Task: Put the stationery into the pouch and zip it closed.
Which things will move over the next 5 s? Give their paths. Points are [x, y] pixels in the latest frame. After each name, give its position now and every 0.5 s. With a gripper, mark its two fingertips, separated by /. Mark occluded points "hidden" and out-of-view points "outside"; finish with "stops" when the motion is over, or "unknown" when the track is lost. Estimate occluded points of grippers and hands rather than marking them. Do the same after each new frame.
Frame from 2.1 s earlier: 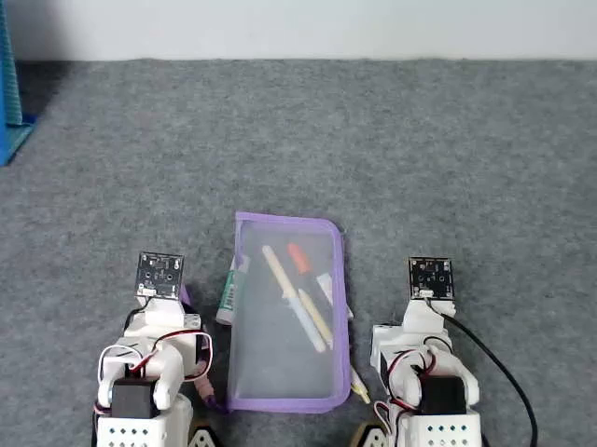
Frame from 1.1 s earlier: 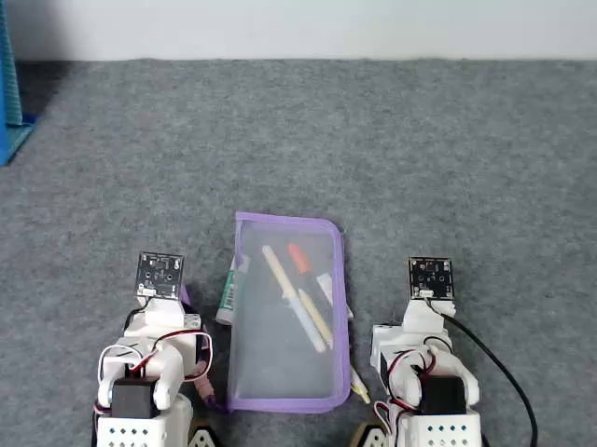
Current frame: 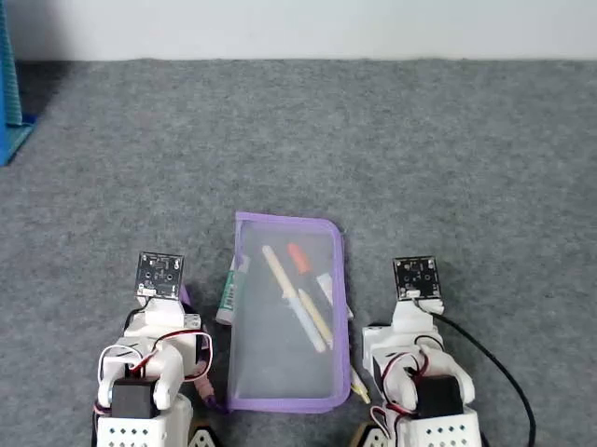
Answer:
purple mesh zipper pouch: [288, 312] [288, 312] [288, 312] [287, 312] [286, 311] [267, 297] [260, 289] [266, 291] stops
green and white glue stick: [232, 290] [232, 290] [232, 290] [232, 290] [232, 290] [220, 285] [213, 283] stops
left gripper: [168, 321]/[179, 322] [168, 321]/[179, 322] [168, 321]/[179, 322] [168, 321]/[179, 322] [168, 321]/[179, 322] [168, 321]/[179, 322] [168, 321]/[179, 322] [166, 321]/[177, 323] [158, 317]/[169, 328] [157, 312]/[169, 342] [176, 319]/[181, 364]
right gripper: [394, 324]/[405, 323] [377, 316]/[388, 313] [359, 307]/[371, 304] [341, 302]/[352, 299] [321, 300]/[331, 297] [317, 274]/[328, 272] [324, 247]/[335, 246] [349, 241]/[360, 239] [399, 250]/[411, 249] [433, 252]/[444, 253] [449, 253]/[460, 254]

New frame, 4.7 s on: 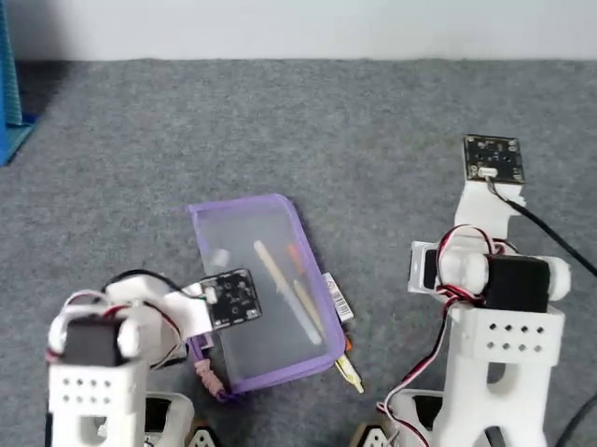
purple mesh zipper pouch: [266, 291] [266, 291] [266, 291] [266, 291] [277, 274] [292, 252] [304, 214] [299, 224] [294, 233] [290, 240] [290, 240]
left gripper: [157, 310]/[169, 348] [188, 325]/[188, 374] [195, 322]/[187, 382] [206, 334]/[194, 384] [215, 338]/[209, 369] [225, 340]/[225, 350] [233, 297]/[239, 305] [206, 272]/[232, 277] [178, 247]/[226, 250] [139, 231]/[204, 227] [54, 252]/[116, 229]
right gripper: [446, 253]/[457, 254] [451, 253]/[462, 254] [451, 253]/[462, 254] [451, 253]/[462, 254] [451, 253]/[462, 254] [451, 253]/[462, 254] [451, 253]/[462, 254] [432, 259]/[447, 259] [414, 264]/[433, 264] [387, 277]/[412, 274] [326, 319]/[361, 309]

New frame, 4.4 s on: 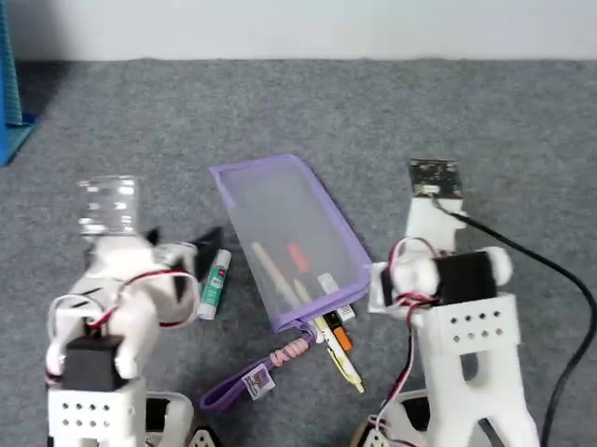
purple mesh zipper pouch: [290, 240] [290, 240] [290, 240] [290, 240] [290, 240] [295, 240] [298, 239] [294, 239] [293, 225] [295, 208] [295, 214]
yellow pen: [329, 336] hidden hidden [329, 336] [329, 336] [335, 332] [340, 330] [340, 330] [340, 330] [340, 330] hidden
left gripper: [156, 227]/[221, 227] [71, 248]/[134, 228] [21, 261]/[81, 229] [21, 261]/[81, 229] [21, 261]/[81, 229] [21, 261]/[81, 229] [21, 261]/[81, 229] [21, 261]/[81, 229] [33, 262]/[96, 235] [69, 262]/[138, 248] [159, 259]/[234, 270]
right gripper: [399, 268]/[422, 267] [339, 311]/[371, 302] [294, 341]/[333, 328] [272, 354]/[315, 339] [261, 354]/[309, 345] [278, 351]/[306, 346] [289, 350]/[301, 348] [287, 350]/[298, 348] [297, 329]/[307, 325] [310, 300]/[319, 294] [304, 294]/[314, 287]

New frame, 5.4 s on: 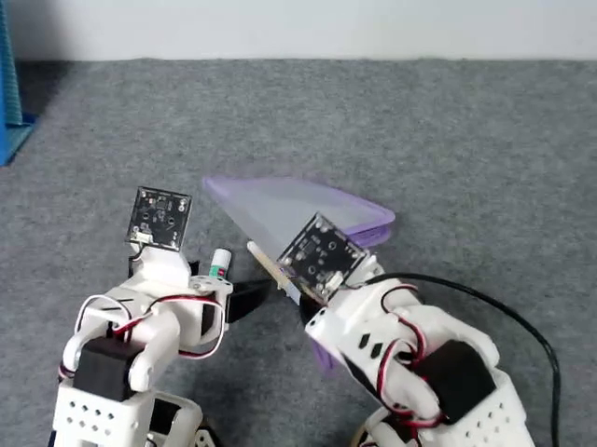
purple mesh zipper pouch: [297, 221] [297, 224] [290, 229] [285, 222] [282, 216] [282, 219] [282, 222] [277, 221] [272, 221] [280, 221] [296, 221]
left gripper: [199, 262]/[272, 280] [201, 253]/[274, 272] [212, 259]/[285, 289] [206, 253]/[270, 272] [204, 250]/[251, 259] [204, 249]/[232, 253] [203, 248]/[215, 248] [194, 247]/[207, 247] [186, 247]/[199, 245] [187, 247]/[209, 248] [195, 248]/[230, 252]
right gripper: [305, 294]/[314, 287] [296, 300]/[305, 291] [296, 300]/[305, 291] [296, 301]/[305, 293] [301, 301]/[311, 292] [316, 293]/[326, 285] [332, 285]/[342, 278] [353, 278]/[364, 271] [375, 271]/[386, 264] [384, 271]/[395, 265] [384, 277]/[396, 270]

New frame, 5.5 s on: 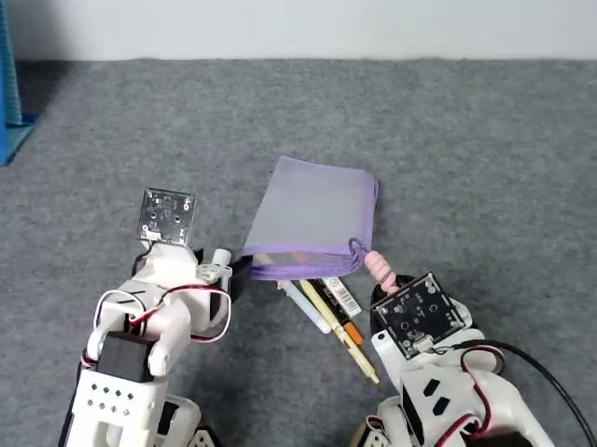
purple mesh zipper pouch: [312, 221] [304, 222] [256, 217] [202, 217] [199, 234] [198, 240] [195, 241] [193, 240] [192, 234] [192, 229] [191, 223]
eraser in barcode sleeve: [340, 293] [340, 293] [340, 293] [340, 293] [340, 293] [340, 293] hidden hidden hidden hidden [272, 242]
left gripper: [202, 249]/[252, 257] [206, 252]/[239, 256] [180, 247]/[191, 245] [136, 238]/[148, 235] [129, 247]/[141, 244] [129, 260]/[141, 258] [124, 261]/[135, 259] [120, 262]/[131, 260] [125, 261]/[136, 260] [129, 261]/[140, 260] [132, 257]/[143, 257]
right gripper: [384, 282]/[396, 276] [383, 283]/[396, 276] [382, 288]/[416, 271] [387, 295]/[448, 270] [375, 290]/[426, 273] [345, 284]/[384, 270] [337, 290]/[368, 278] [326, 291]/[351, 280] [303, 277]/[330, 262] [281, 263]/[310, 244] [254, 248]/[283, 226]

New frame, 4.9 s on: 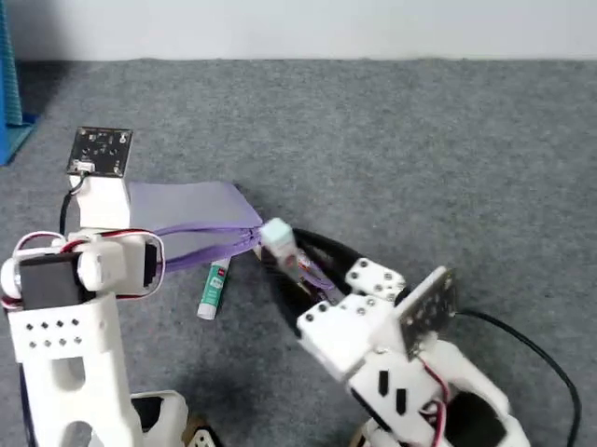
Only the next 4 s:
purple mesh zipper pouch: [191, 224] [194, 220] [203, 219] [205, 219] [207, 210] [198, 212] [190, 213] [184, 214] [181, 213]
eraser in barcode sleeve: [281, 245] [242, 234] [232, 228] [205, 200] [209, 189] [191, 203] [174, 216] [163, 225] [162, 225]
left gripper: [132, 261]/[144, 261] [131, 243]/[142, 243] [140, 238]/[151, 238] [140, 238]/[151, 238] [142, 237]/[153, 237] [132, 235]/[144, 235] [123, 234]/[134, 233] [117, 234]/[128, 232] [114, 234]/[125, 232]
right gripper: [263, 251]/[293, 230] [225, 236]/[252, 214] [215, 230]/[242, 210] [189, 201]/[215, 183] [194, 190]/[218, 173] [235, 224]/[261, 207] [275, 258]/[303, 241] [297, 277]/[326, 260] [292, 272]/[321, 257]

